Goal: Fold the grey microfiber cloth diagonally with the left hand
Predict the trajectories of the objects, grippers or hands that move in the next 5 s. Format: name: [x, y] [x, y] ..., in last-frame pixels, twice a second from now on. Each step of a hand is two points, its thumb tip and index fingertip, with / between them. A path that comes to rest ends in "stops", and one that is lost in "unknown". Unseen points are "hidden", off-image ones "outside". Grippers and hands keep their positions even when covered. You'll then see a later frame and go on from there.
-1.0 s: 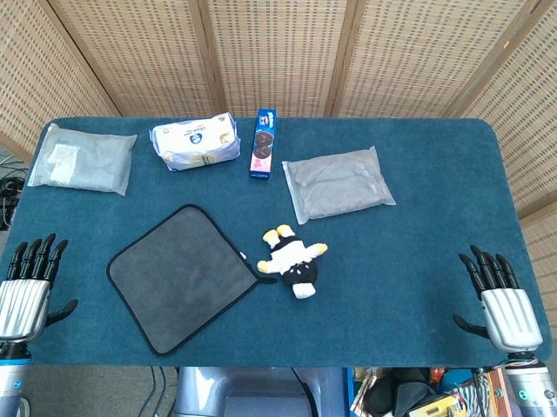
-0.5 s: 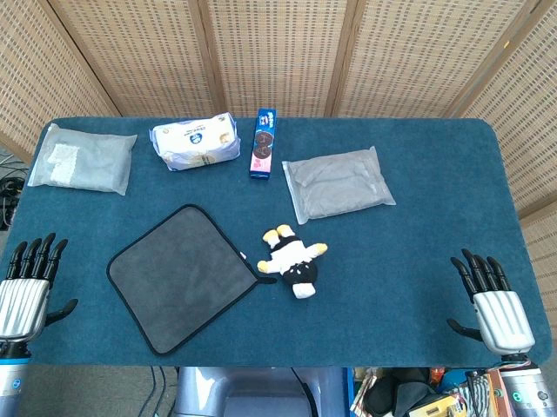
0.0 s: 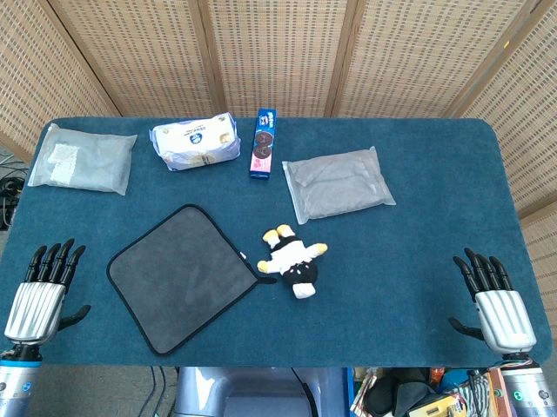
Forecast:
grey and green microfiber cloth: [181, 277] [181, 277] [181, 277] [181, 277] [181, 277] [181, 277] [181, 276] [181, 275] [181, 272] [183, 265] [185, 257]
left robot hand: [89, 307]/[84, 247] [108, 330]/[112, 270] [130, 348]/[142, 305] [146, 356]/[160, 319] [155, 357]/[169, 322] [160, 354]/[173, 323] [160, 350]/[170, 326] [157, 343]/[164, 328] [157, 329]/[162, 318] [158, 295]/[161, 285] [159, 258]/[163, 246]
right robot hand: [449, 319]/[454, 257] [451, 319]/[456, 257] [454, 318]/[462, 255] [455, 317]/[464, 254] [457, 316]/[469, 253] [460, 314]/[473, 252] [460, 314]/[473, 252] [458, 315]/[472, 252] [456, 316]/[469, 253] stops

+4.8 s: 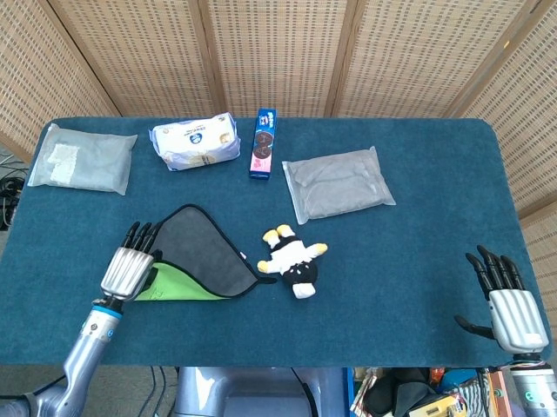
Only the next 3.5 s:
grey and green microfiber cloth: [185, 260] [185, 253] [185, 251] stops
left robot hand: [157, 269]/[160, 257] [163, 241]/[166, 228] [175, 229]/[178, 217] [176, 222]/[180, 211] [179, 219]/[183, 208] [180, 218]/[185, 201] [169, 228]/[174, 187] [140, 267]/[141, 211]

